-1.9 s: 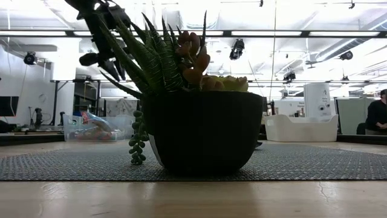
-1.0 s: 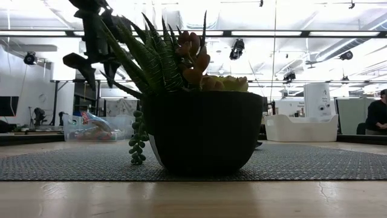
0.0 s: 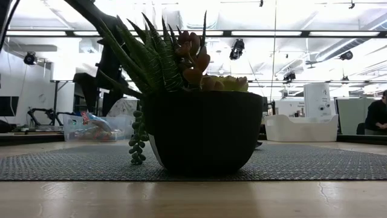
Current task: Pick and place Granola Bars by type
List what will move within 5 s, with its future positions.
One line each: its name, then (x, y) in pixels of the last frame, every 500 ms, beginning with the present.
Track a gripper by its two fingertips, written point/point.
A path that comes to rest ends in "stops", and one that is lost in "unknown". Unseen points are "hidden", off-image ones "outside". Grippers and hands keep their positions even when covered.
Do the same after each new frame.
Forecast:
blue and red granola bar: (97, 121) (97, 121) (97, 121) (97, 121) (97, 121) (97, 121) (97, 121) (97, 120) (101, 110) (103, 108) (107, 110)
robot's left gripper: (90, 111)/(102, 115) (89, 114)/(100, 119) (89, 118)/(100, 123) (89, 121)/(101, 126) (88, 123)/(95, 126) (91, 121)/(98, 124) (91, 121)/(96, 123) (92, 120)/(95, 122) (96, 112)/(99, 113) (101, 109)/(105, 110) (105, 109)/(109, 110)

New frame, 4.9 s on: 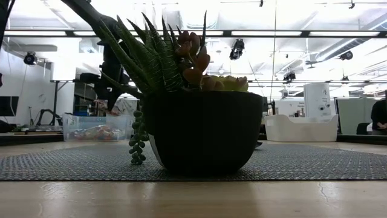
blue and red granola bar: (107, 108) (107, 117) (108, 126) stops
robot's left gripper: (105, 109)/(109, 110) (104, 109)/(110, 111) (117, 105)/(117, 105) (148, 46)/(148, 46) outside outside outside outside outside outside outside
robot's right gripper: outside outside outside outside outside outside outside (239, 1)/(239, 1) (240, 46)/(240, 46) (239, 88)/(251, 94) (231, 112)/(252, 117)

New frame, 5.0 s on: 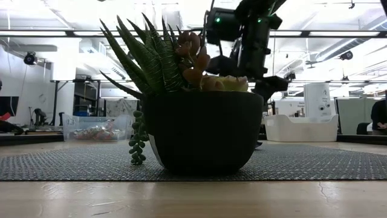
dark blue granola bar: (247, 145) (247, 145) (247, 145) (246, 144) hidden hidden (204, 67) hidden hidden hidden hidden
robot's right gripper: (231, 112)/(252, 117) (234, 126)/(252, 128) (233, 138)/(251, 138) (237, 144)/(252, 143) (242, 140)/(246, 140) (213, 85)/(214, 86) (207, 65)/(208, 66) (208, 80)/(209, 81) (193, 101)/(195, 102) (194, 104)/(196, 105) (194, 106)/(201, 109)

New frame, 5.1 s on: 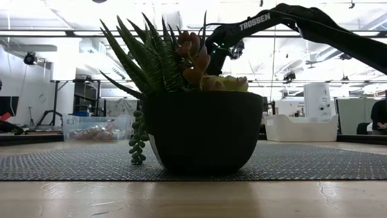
robot's right gripper: (193, 105)/(202, 109) (195, 104)/(203, 107) (202, 107)/(203, 107) (200, 80)/(200, 80) (195, 38)/(195, 38) (200, 21)/(200, 21) (200, 13)/(200, 13) (216, 72)/(216, 72) (228, 105)/(228, 105) (223, 109)/(223, 109) (221, 108)/(221, 108)

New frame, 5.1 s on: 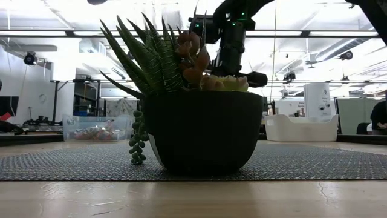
robot's right gripper: (221, 108)/(221, 108) (216, 116)/(228, 118) (214, 125)/(234, 127) (218, 138)/(237, 138) (226, 139)/(242, 138) (229, 139)/(243, 138) (230, 144)/(244, 143) (234, 144)/(241, 143) (239, 134)/(244, 134) (236, 87)/(239, 88) (251, 61)/(253, 62)

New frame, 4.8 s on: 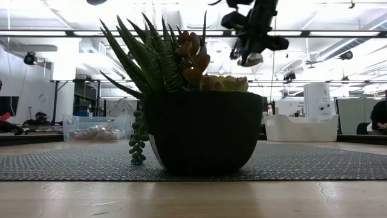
white and brown granola bar: (251, 60) (263, 66) (279, 72) (287, 78) (290, 85) (291, 96) (291, 107) (290, 111) (289, 111) hidden hidden
robot's right gripper: (244, 64)/(247, 65) (259, 66)/(262, 67) (273, 75)/(276, 76) (284, 78)/(286, 79) (284, 92)/(287, 92) (283, 104)/(286, 104) (284, 110)/(286, 110) (284, 112)/(286, 112) stops

